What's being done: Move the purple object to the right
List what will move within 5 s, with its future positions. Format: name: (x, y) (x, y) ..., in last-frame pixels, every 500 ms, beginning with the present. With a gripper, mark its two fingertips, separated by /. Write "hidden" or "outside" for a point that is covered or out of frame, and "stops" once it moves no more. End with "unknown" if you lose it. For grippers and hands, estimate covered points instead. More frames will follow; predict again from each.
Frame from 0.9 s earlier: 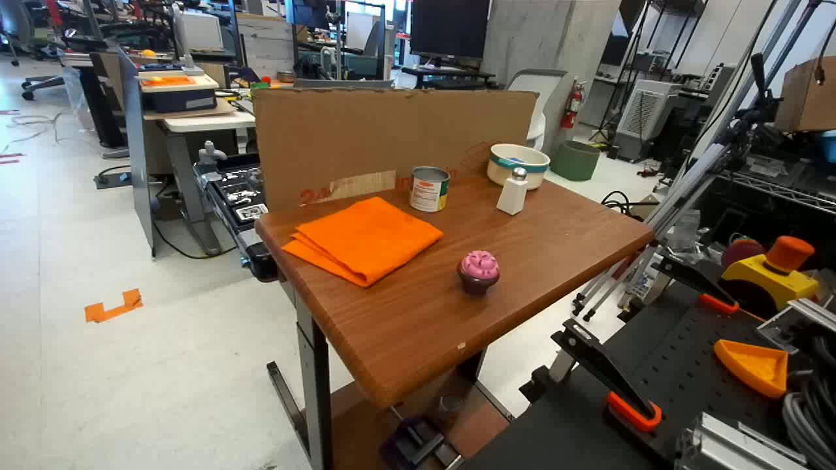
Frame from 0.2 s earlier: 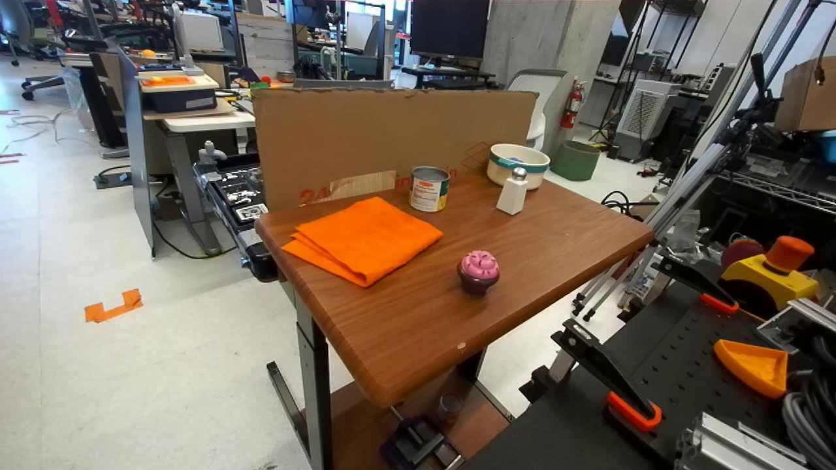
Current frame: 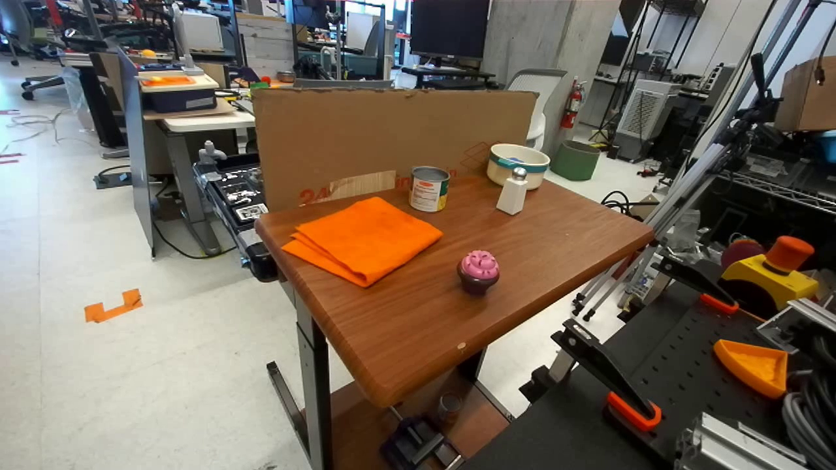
purple toy cupcake with pink frosting: (478, 272) (478, 272) (478, 272) (478, 272) (478, 272) (478, 271) (482, 265) (491, 215) (503, 148) (540, 118) (561, 129)
gripper: outside (613, 93)/(576, 93) (541, 152)/(498, 160) (515, 202)/(470, 219) (502, 233)/(455, 259) (497, 252)/(448, 281) (498, 265)/(469, 284) (495, 213)/(464, 226) (514, 149)/(482, 148) (556, 125)/(526, 115) (575, 143)/(546, 129)

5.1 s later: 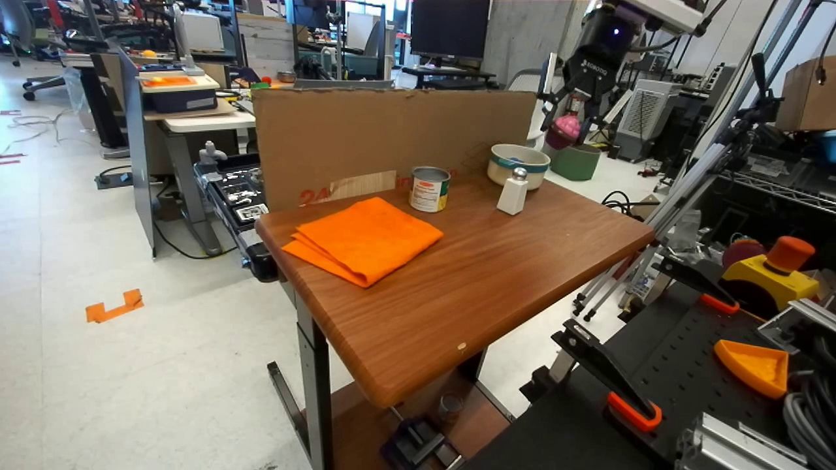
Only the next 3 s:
purple toy cupcake with pink frosting: (563, 132) (573, 158) (580, 173) (566, 184) (553, 192) stops
gripper: (577, 147)/(547, 133) (588, 169)/(557, 161) (601, 181)/(568, 181) (583, 187)/(554, 189) (566, 198)/(540, 199) (566, 198)/(533, 200) (575, 157)/(539, 165)

